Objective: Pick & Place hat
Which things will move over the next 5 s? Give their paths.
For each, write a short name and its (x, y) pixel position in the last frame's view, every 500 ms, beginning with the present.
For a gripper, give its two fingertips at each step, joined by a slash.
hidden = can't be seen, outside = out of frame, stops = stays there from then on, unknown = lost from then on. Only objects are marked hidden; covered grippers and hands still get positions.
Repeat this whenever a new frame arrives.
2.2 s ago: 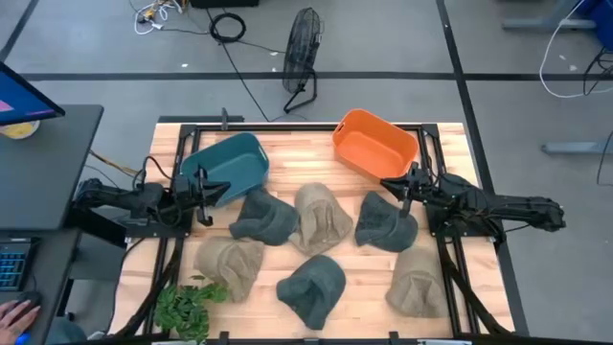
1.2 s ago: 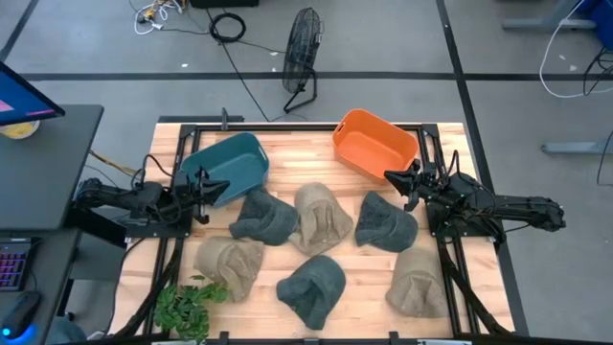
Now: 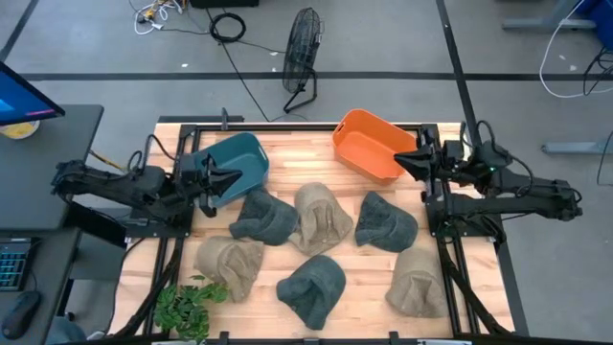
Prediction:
dark gray cap: (265, 218) (265, 218) (265, 218) (265, 218) (265, 218) (265, 218) (265, 218) (265, 216) (267, 203) (237, 170) (221, 165)
robot's left gripper: (243, 173)/(243, 174) (256, 178)/(256, 181) (259, 177)/(260, 186) (260, 173)/(264, 182) (272, 197)/(276, 205) (265, 211)/(270, 216) (263, 216)/(271, 222) (266, 221)/(268, 223) (273, 205)/(274, 205) (233, 174)/(233, 174) (229, 164)/(230, 164)
robot's right gripper: (392, 158)/(392, 155) (370, 163)/(369, 156) (354, 180)/(353, 170) (344, 187)/(343, 178) (341, 195)/(340, 186) stops

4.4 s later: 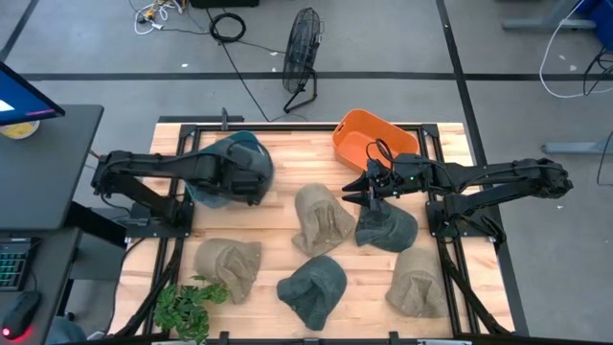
dark gray cap: (241, 172) (218, 165) (229, 168) (230, 169) stops
dark gray cap: (385, 224) (385, 224) (385, 224) (385, 224) (385, 224) (385, 224) (385, 224) (385, 224) (384, 225) (366, 218) (336, 214)
beige cap: (322, 220) (322, 220) (322, 220) (322, 220) (322, 220) (322, 220) (322, 220) (322, 220) (322, 220) (309, 218) (309, 218)
robot's left gripper: (241, 178)/(241, 178) (225, 165)/(225, 165) (238, 162)/(238, 162) (239, 167)/(241, 166) (245, 169)/(251, 168) (265, 158)/(271, 159) (271, 170)/(277, 172) (271, 170)/(279, 173) (271, 170)/(280, 175) (290, 176)/(295, 183) (311, 177)/(315, 187)
robot's right gripper: (343, 198)/(343, 190) (342, 198)/(342, 189) (342, 198)/(342, 189) (343, 198)/(342, 189) (343, 198)/(343, 190) (344, 207)/(343, 199) (371, 207)/(376, 202) (388, 211)/(396, 208) (387, 213)/(391, 211) (366, 201)/(367, 201) (340, 196)/(340, 196)

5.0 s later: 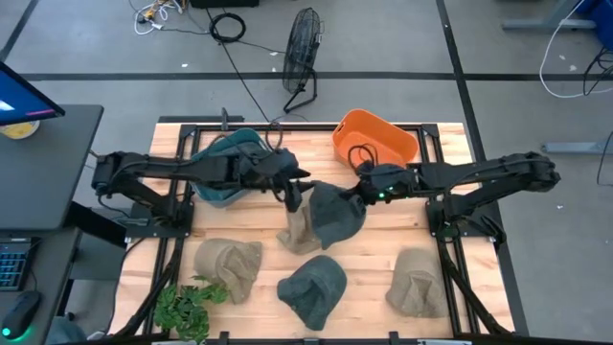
dark gray cap: (235, 169) (235, 169) (235, 169) (235, 169) (235, 169) (235, 169) (235, 169) (244, 165) (253, 162) stops
dark gray cap: (336, 214) (329, 223) (320, 219) (294, 201) (268, 184) (245, 173) (228, 170) (229, 167) (235, 165) stops
teal plastic bin: (231, 168) (231, 168) (231, 168) (231, 168) (231, 168) (231, 168) (230, 168) (238, 164) (246, 160) stops
robot's left gripper: (311, 177)/(315, 187) (313, 188)/(315, 200) (309, 195)/(311, 205) (303, 202)/(303, 204) (266, 173)/(267, 174) (230, 154)/(230, 156) (209, 149)/(210, 151) (213, 155)/(214, 158) (211, 149)/(214, 159) (234, 154)/(242, 160) (246, 170)/(256, 175)
robot's right gripper: (340, 196)/(340, 196) (328, 205)/(328, 205) (325, 204)/(325, 204) (325, 205)/(326, 203) stops

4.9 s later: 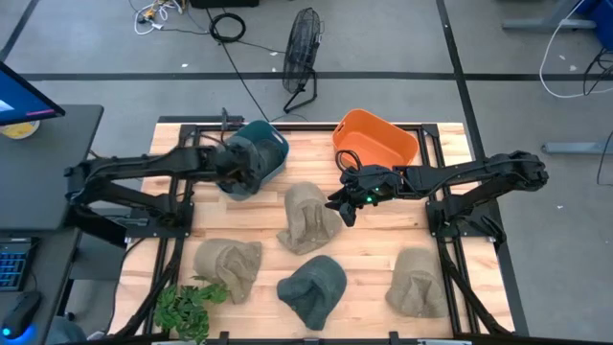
dark gray cap: (238, 165) (238, 165) (240, 165) (241, 163) (253, 158) (261, 151) (259, 153) (256, 159) (253, 161) stops
robot's left gripper: (247, 171)/(255, 176) (238, 170)/(247, 173) (244, 174)/(248, 174) (247, 170)/(248, 170) (264, 156)/(264, 156) (255, 145)/(255, 145) (250, 150)/(250, 150) (252, 160)/(253, 161) (241, 165)/(248, 171) (262, 164)/(268, 170) (266, 182)/(272, 187)
robot's right gripper: (326, 206)/(328, 199) (326, 206)/(328, 200) (326, 206)/(328, 200) (326, 206)/(328, 200) (326, 206)/(328, 200) (326, 206)/(328, 200) (326, 206)/(328, 200) (326, 206)/(328, 200) (326, 207)/(328, 200) (333, 242)/(332, 234) (324, 273)/(323, 261)

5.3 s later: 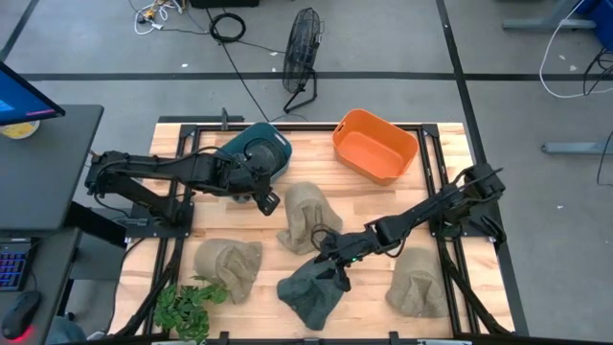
dark gray cap: (313, 290) (312, 292) (313, 292) (308, 268) (304, 243) (299, 232) (296, 230) (281, 211) (257, 179) (252, 160) (251, 161)
robot's left gripper: (267, 184)/(272, 189) (267, 184)/(272, 189) (267, 183)/(272, 188) (273, 189)/(278, 194) (293, 220)/(296, 234) (286, 214)/(289, 229) (287, 207)/(288, 212) (278, 209)/(279, 210) (246, 164)/(246, 164) (244, 137)/(244, 138) (248, 147)/(248, 148)
robot's right gripper: (316, 279)/(314, 264) (315, 289)/(313, 273) (315, 289)/(312, 275) (313, 272)/(313, 271) (300, 230)/(300, 229) (296, 216)/(296, 216) (293, 215)/(293, 215) (293, 214)/(294, 208) (300, 210)/(301, 199) stops

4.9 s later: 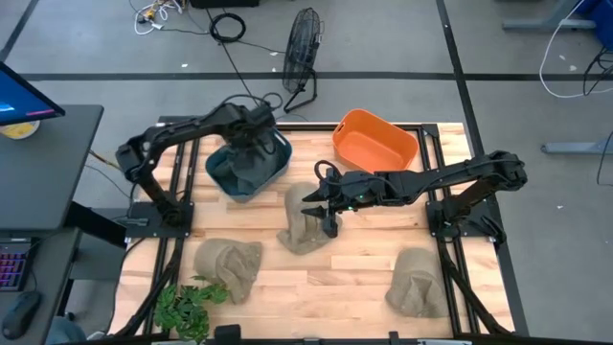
beige cap: (309, 218) (309, 218) (309, 218) (309, 218) (309, 218) (309, 218) (309, 218) (309, 219) (323, 204) (345, 178) (367, 152)
robot's left gripper: (247, 145)/(247, 146) (247, 145)/(247, 150) (240, 144)/(242, 156) (250, 156)/(256, 166) (270, 197)/(275, 208) (274, 217)/(280, 227) (278, 221)/(285, 230) stops
robot's right gripper: (302, 212)/(303, 201) (302, 211)/(303, 201) (314, 205)/(315, 194) (326, 202)/(326, 191) (325, 219)/(324, 205) (316, 232)/(314, 218) (315, 233)/(313, 218) (308, 210)/(309, 197) (309, 207)/(309, 196) (313, 197)/(313, 196) (356, 147)/(356, 146)

